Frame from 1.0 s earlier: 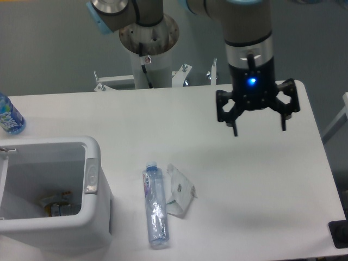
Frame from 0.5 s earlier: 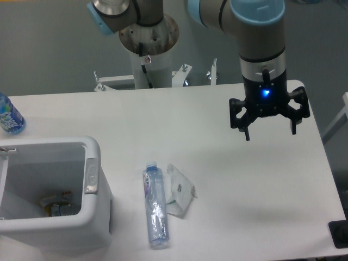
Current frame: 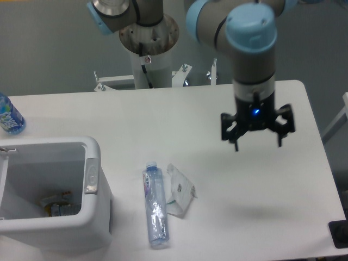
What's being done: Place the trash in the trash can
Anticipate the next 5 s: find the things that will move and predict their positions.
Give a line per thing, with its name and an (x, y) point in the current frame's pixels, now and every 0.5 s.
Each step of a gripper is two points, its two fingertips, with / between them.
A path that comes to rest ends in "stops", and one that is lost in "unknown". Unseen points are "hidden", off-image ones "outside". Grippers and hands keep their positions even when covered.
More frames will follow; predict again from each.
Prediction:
white plastic wrapper: (180, 191) (180, 191) (182, 193) (184, 196) (184, 199) (181, 202) (179, 205) (95, 184) (62, 189) (62, 196) (63, 197)
gripper: (279, 141)/(240, 146) (227, 172)/(193, 173) (207, 182)/(176, 180) (200, 186)/(170, 184) (188, 190)/(184, 190) (194, 188)/(194, 188) (195, 198)/(195, 198) (103, 153)/(103, 153) (65, 154)/(15, 139) (120, 158)/(72, 151) (195, 196)/(157, 197)

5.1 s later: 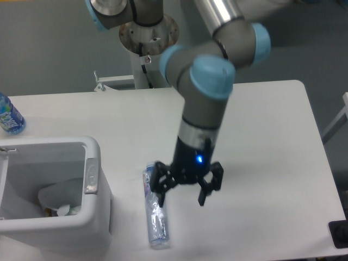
clear empty plastic bottle: (156, 206) (156, 206) (156, 206) (157, 206) (161, 206) (169, 204) (180, 204) (195, 207) (107, 187) (62, 185) (54, 193)
gripper: (202, 201)/(165, 202) (196, 221)/(164, 220) (178, 223)/(147, 221) (178, 224)/(147, 223) (174, 223)/(152, 222) (173, 223)/(153, 221) (192, 222)/(170, 222) (224, 219)/(193, 223) (122, 206)/(84, 203) (58, 212)/(7, 201) (103, 194)/(48, 186)

